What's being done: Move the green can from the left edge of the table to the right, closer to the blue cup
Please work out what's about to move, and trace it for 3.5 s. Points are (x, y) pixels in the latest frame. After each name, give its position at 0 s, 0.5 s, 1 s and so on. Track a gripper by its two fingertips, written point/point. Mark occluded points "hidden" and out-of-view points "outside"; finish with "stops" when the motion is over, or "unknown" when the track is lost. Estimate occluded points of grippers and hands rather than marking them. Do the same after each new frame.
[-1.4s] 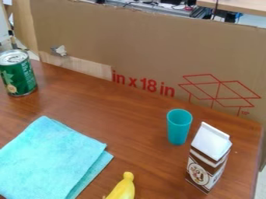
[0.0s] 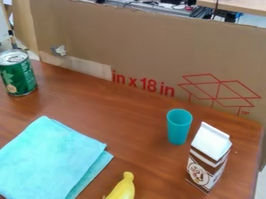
green can: (18, 73) (18, 73) (18, 73) (25, 75) (47, 86) (73, 95) (88, 99) (89, 99)
black robot gripper: outside outside outside (4, 53)/(19, 59) (23, 65)/(41, 71) (47, 75)/(67, 80) (60, 81)/(82, 83) (52, 73)/(76, 75)

